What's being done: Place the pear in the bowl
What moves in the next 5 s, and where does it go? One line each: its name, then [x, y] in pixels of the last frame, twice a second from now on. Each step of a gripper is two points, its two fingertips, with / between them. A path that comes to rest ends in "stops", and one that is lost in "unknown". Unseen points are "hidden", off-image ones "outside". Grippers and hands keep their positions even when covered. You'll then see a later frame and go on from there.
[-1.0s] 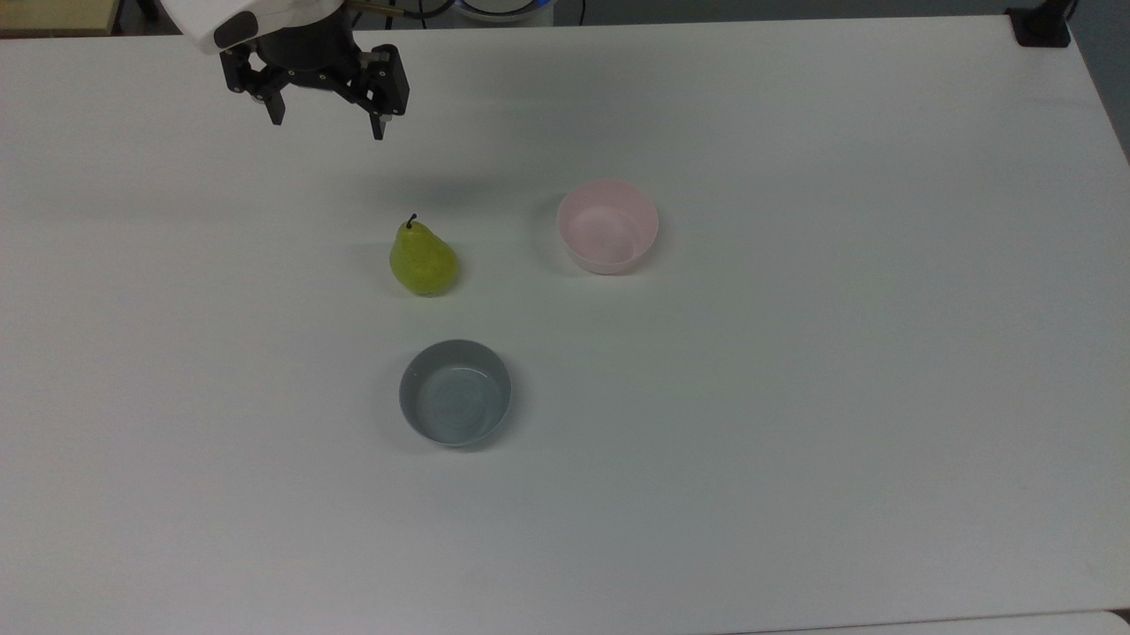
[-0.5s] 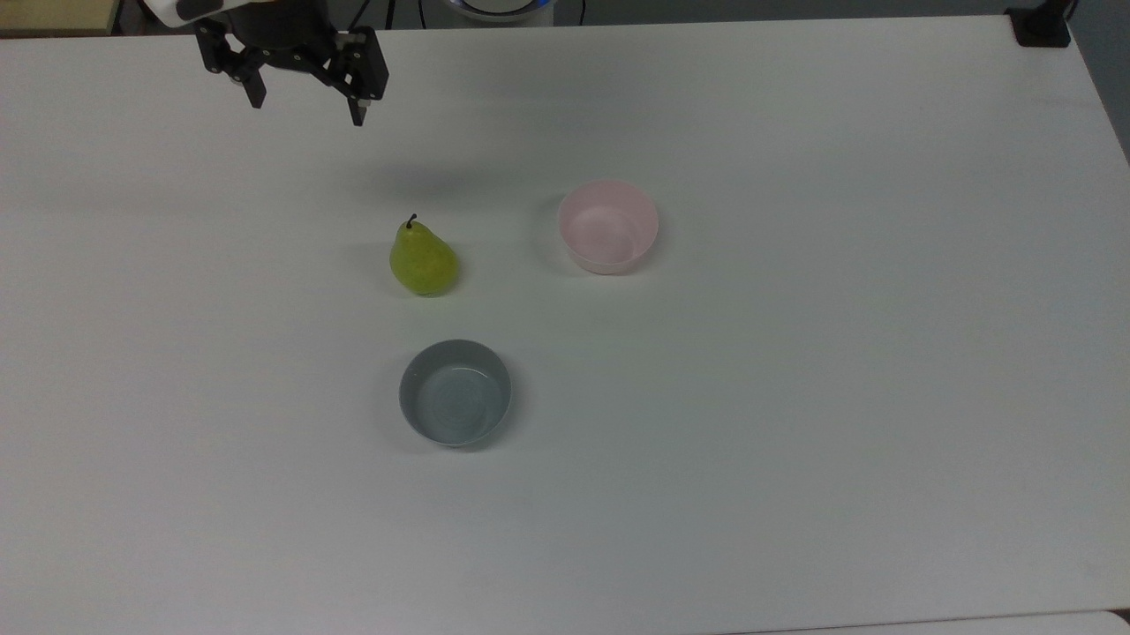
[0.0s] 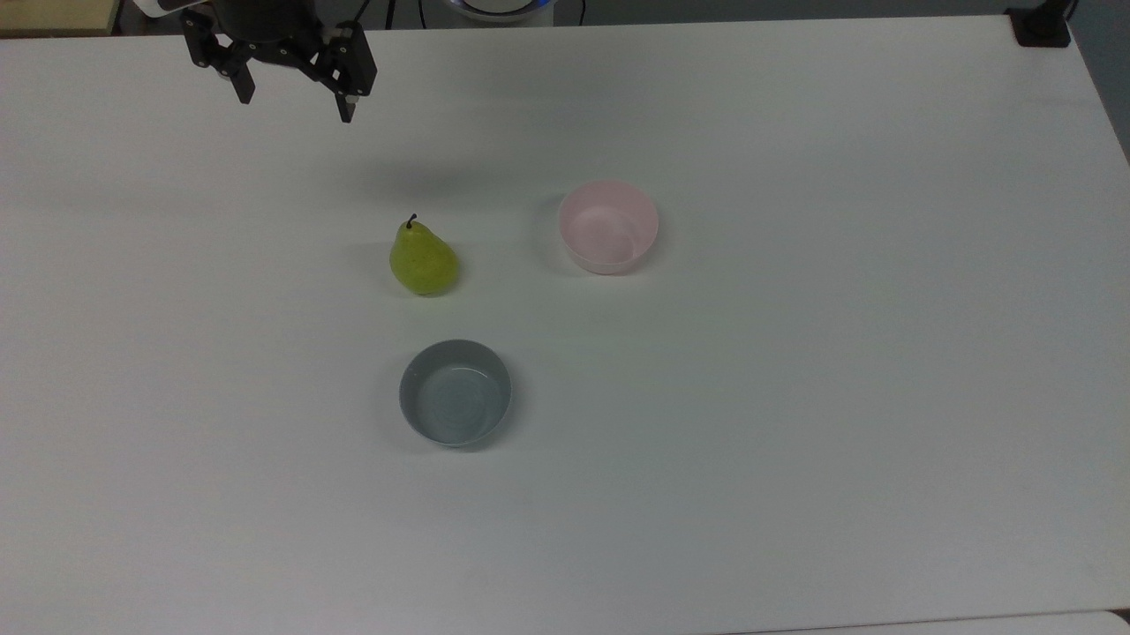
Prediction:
green pear: [424, 259] [424, 259] [424, 259] [424, 259] [424, 259] [418, 263] [410, 263] [383, 198] [459, 168] [572, 179] [601, 200]
gripper: [255, 99]/[346, 115] [263, 109]/[352, 126] [313, 155]/[400, 163] [363, 224]/[444, 227] [371, 240]/[447, 241] [371, 257]/[446, 258] [382, 262]/[438, 262] [353, 198]/[417, 199] [428, 175]/[494, 172] [563, 171]/[624, 163] [581, 201]/[636, 192]

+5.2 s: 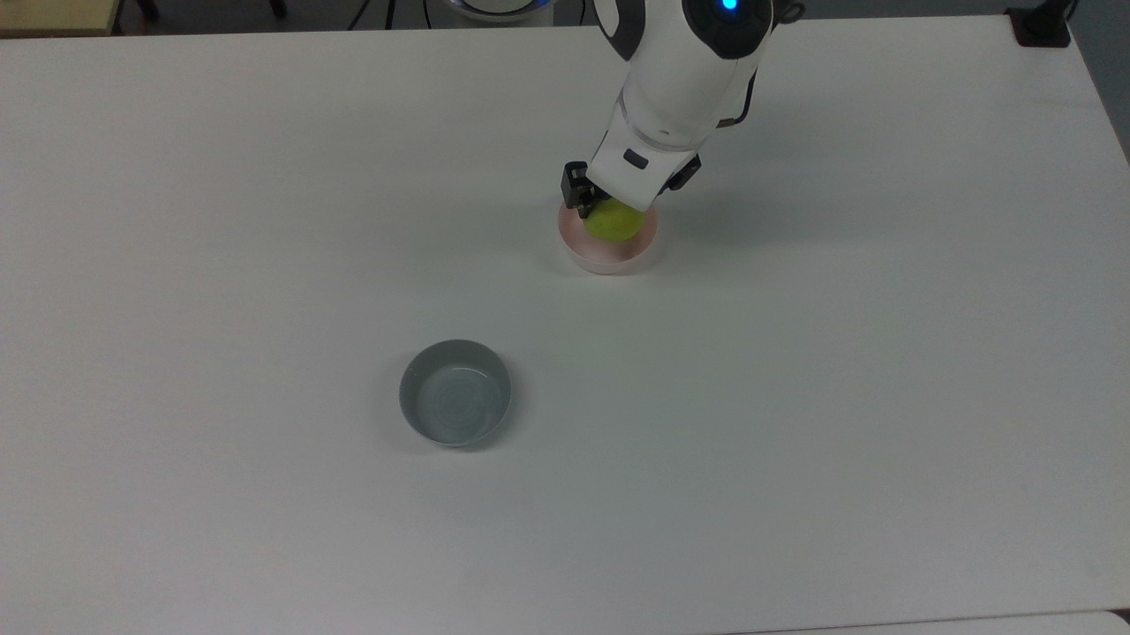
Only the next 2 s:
gripper: [587, 211]/[640, 201] [594, 230]/[645, 220] [586, 230]/[655, 216] [548, 157]/[630, 146] [384, 95]/[476, 100]

